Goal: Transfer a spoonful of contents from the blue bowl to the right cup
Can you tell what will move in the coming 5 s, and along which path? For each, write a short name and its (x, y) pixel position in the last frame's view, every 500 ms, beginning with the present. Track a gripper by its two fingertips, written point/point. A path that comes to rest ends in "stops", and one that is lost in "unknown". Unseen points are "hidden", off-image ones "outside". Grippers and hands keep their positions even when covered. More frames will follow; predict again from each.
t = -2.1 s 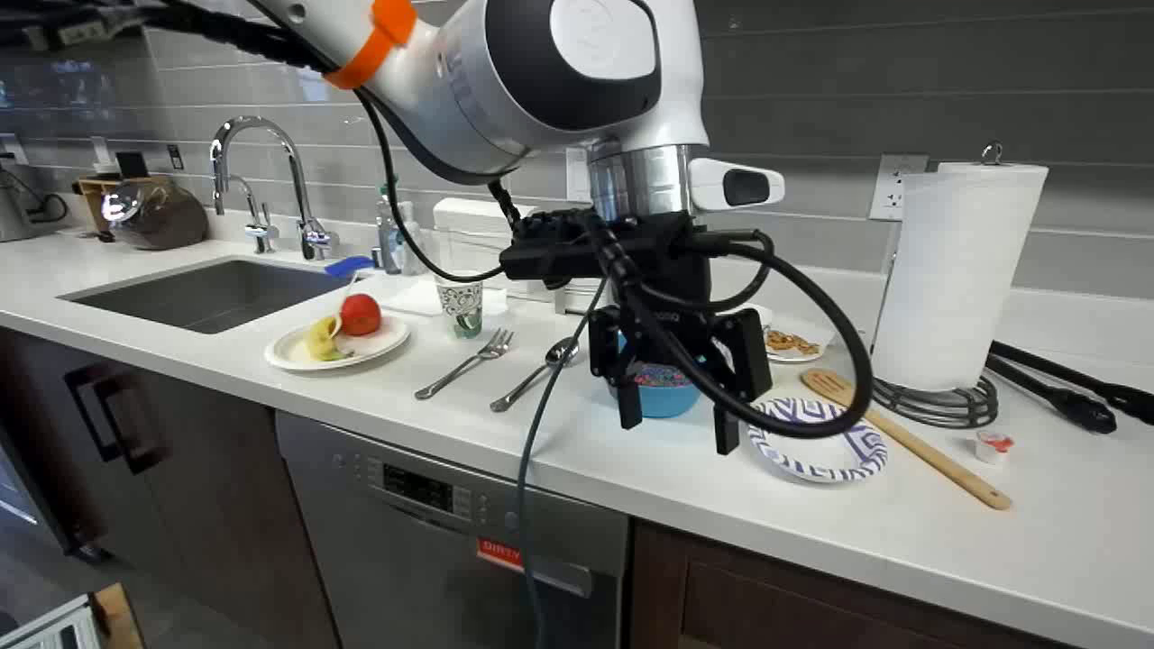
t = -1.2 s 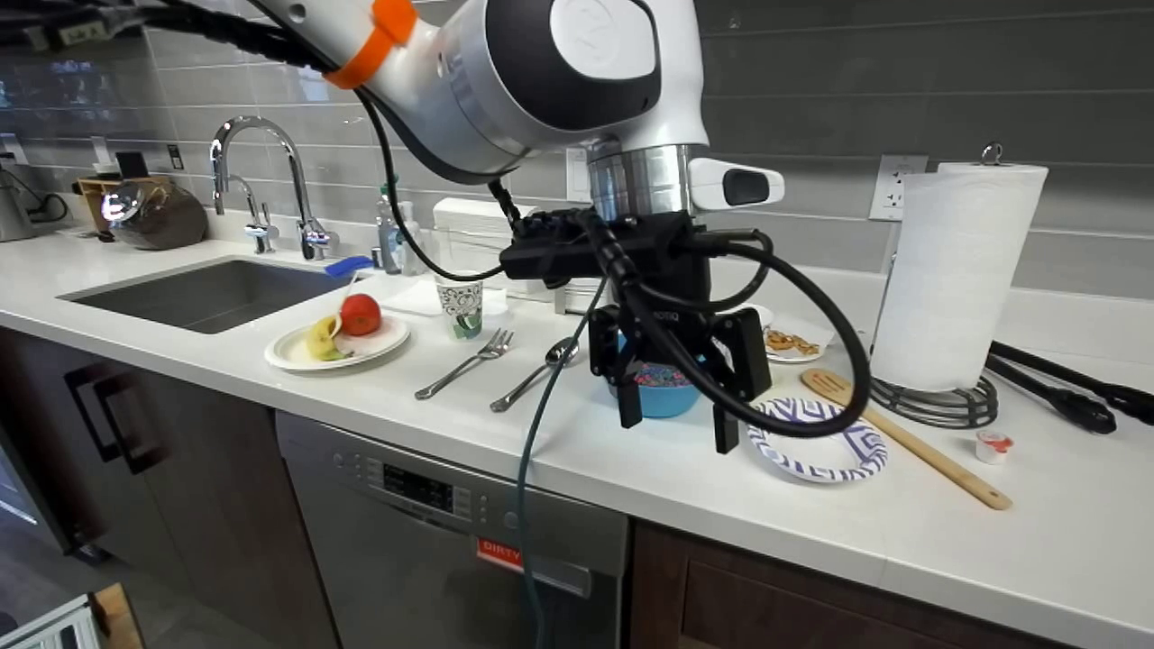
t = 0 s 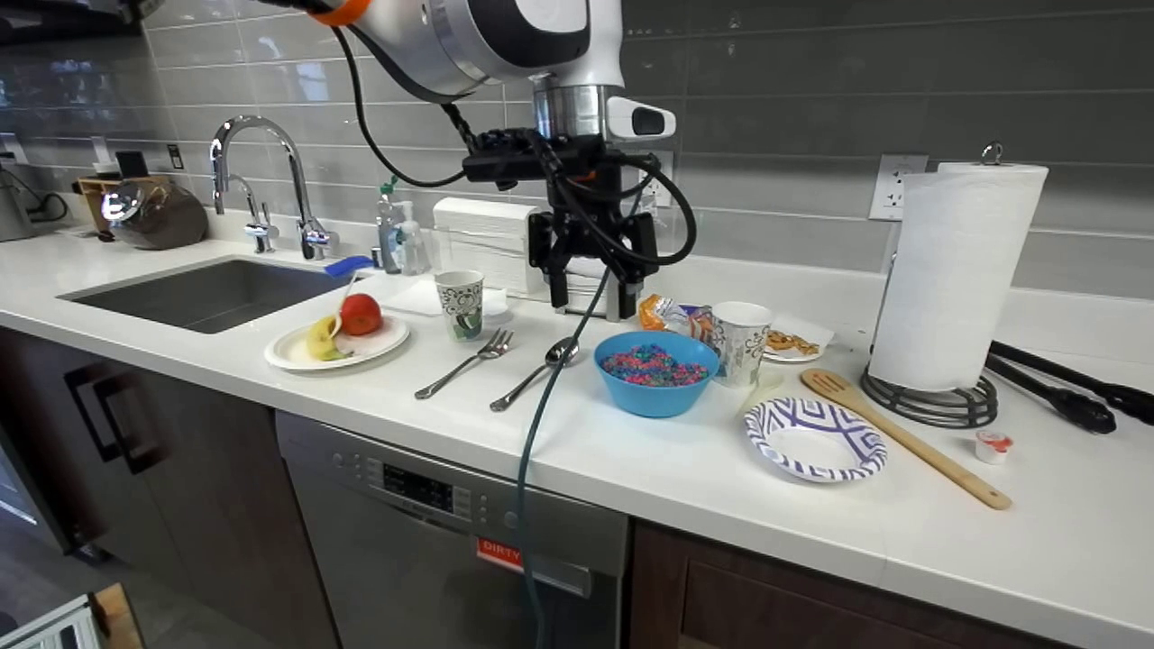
metal spoon: (537, 373) (537, 373) (537, 373) (537, 373) (537, 373) (537, 373) (537, 373) (536, 374) (537, 374) (531, 365) (504, 318)
gripper: (628, 318)/(564, 309) (566, 311)/(511, 302) (533, 339)/(484, 322) (535, 370)/(488, 352) (542, 380)/(496, 362) (544, 382)/(504, 369) (535, 384)/(522, 381) (551, 385)/(528, 380) (556, 380)/(538, 376) (540, 372)/(534, 371) (509, 326)/(504, 325)

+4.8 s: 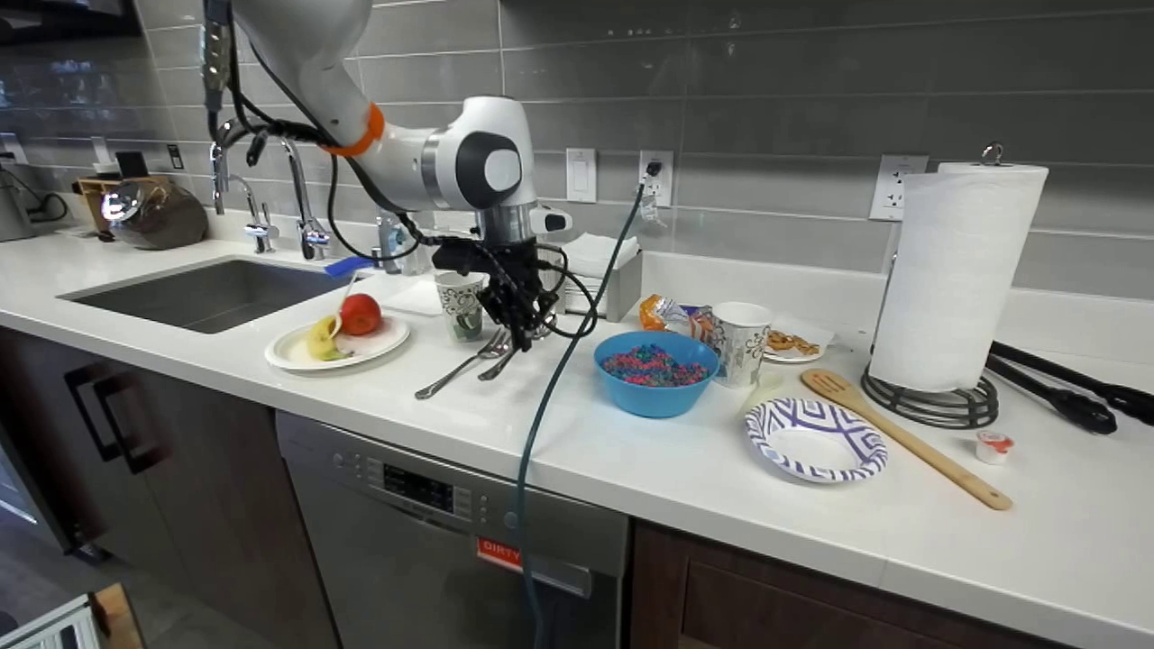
metal spoon: (517, 344) (489, 283) (521, 279) (556, 308) (591, 336) (620, 360) (626, 366) (622, 367) (615, 368) stops
gripper: (527, 351)/(522, 350) (498, 287)/(492, 287) (545, 287)/(537, 290) (616, 332)/(608, 335) (637, 356)/(629, 358) (639, 365)/(631, 367) (643, 372)/(636, 373) (639, 374)/(632, 376) (625, 373)/(618, 373) stops

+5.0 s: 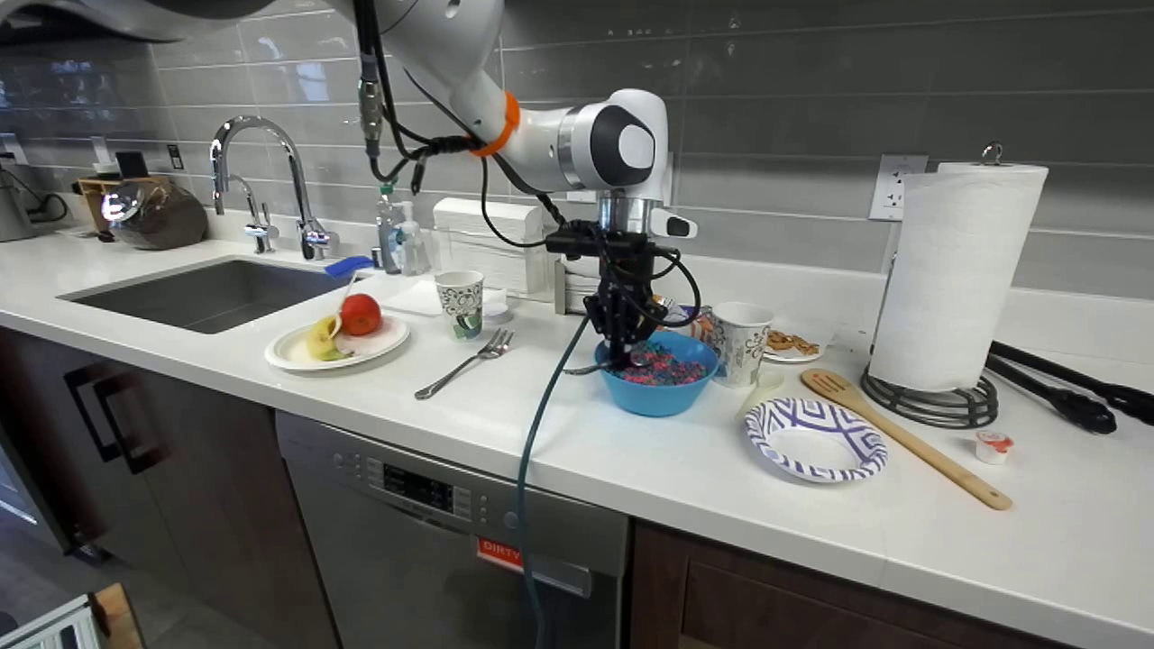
metal spoon: (609, 366) (607, 364) (600, 368) (623, 346) (645, 325) (660, 310) (667, 310) (703, 310) (720, 304) (728, 301) (733, 299)
spoonful of colorful cereal: (640, 359) (638, 357) (633, 357) (659, 336) (686, 315) (703, 301) (709, 301) (739, 299) (754, 294) stops
gripper: (625, 369)/(619, 368) (619, 367)/(613, 366) (614, 373)/(608, 371) (630, 366)/(625, 364) (649, 335)/(642, 333) (674, 319)/(667, 318) (681, 320)/(674, 318) (716, 318)/(709, 317) (741, 310)/(733, 310) (738, 309)/(730, 310) (741, 301)/(734, 302)

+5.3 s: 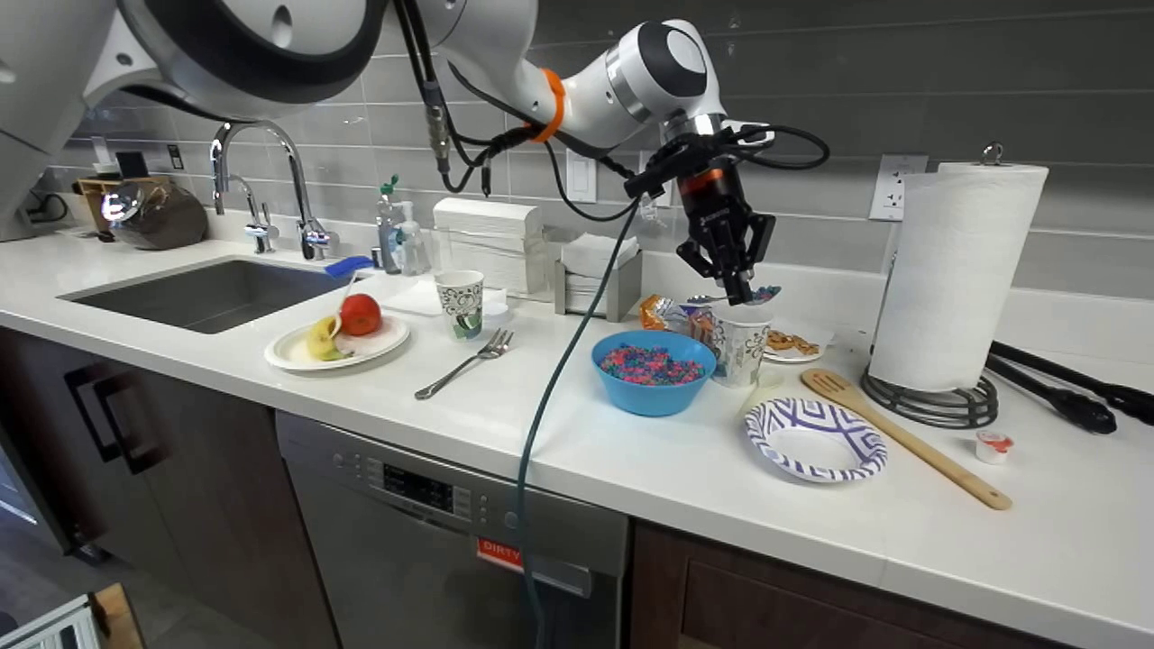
metal spoon: (736, 297) (740, 295) (740, 290) (744, 287) (744, 285) (741, 276) (743, 261) (739, 257) (718, 252) (677, 243) (633, 255)
gripper: (749, 302)/(742, 304) (755, 300)/(748, 303) (747, 291)/(740, 294) (761, 288)/(754, 293) (760, 284)/(754, 289) (754, 279)/(748, 285) (763, 260)/(758, 267) (757, 258)/(751, 265) (742, 253)/(736, 258) (690, 242)/(683, 245) (642, 264)/(636, 263)

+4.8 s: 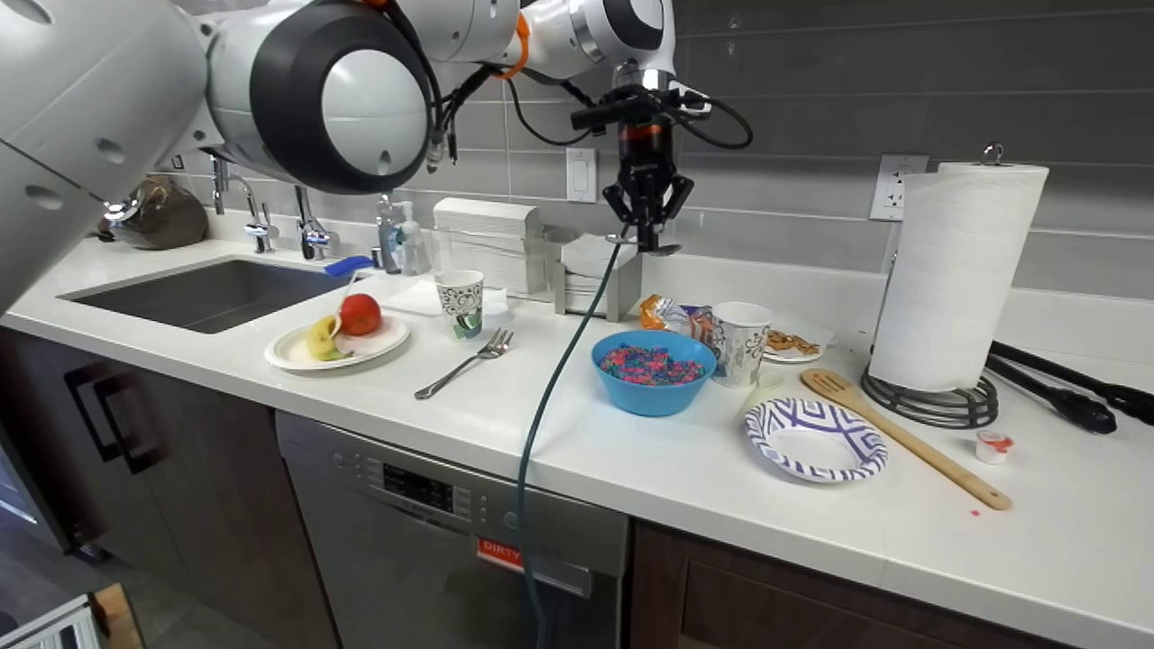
metal spoon: (642, 245) (620, 269) (594, 270) (590, 282) (591, 295) (592, 308) (594, 315) (597, 319) (601, 327) (605, 336) (609, 344)
gripper: (656, 252)/(650, 253) (628, 280)/(622, 278) (597, 281)/(592, 277) (588, 296)/(583, 291) (585, 326)/(582, 320) (594, 330)/(591, 324) (594, 329)/(592, 323) (593, 330)/(591, 324) (597, 341)/(596, 334) (595, 349)/(594, 342) (607, 363)/(606, 356)

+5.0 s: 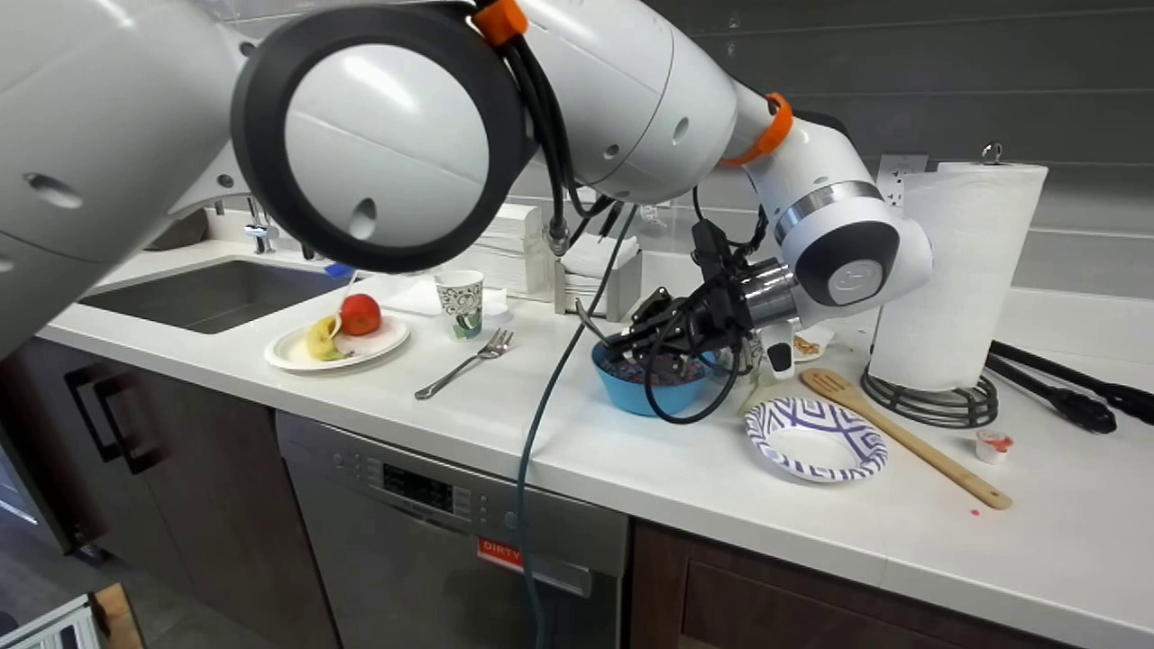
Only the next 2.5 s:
metal spoon: (609, 344) (612, 350) (613, 355) (613, 370) stops
gripper: (607, 363)/(606, 356) (613, 369)/(611, 363) (615, 374)/(613, 368) (623, 387)/(621, 381) (637, 394)/(629, 379) (662, 374)/(637, 336)

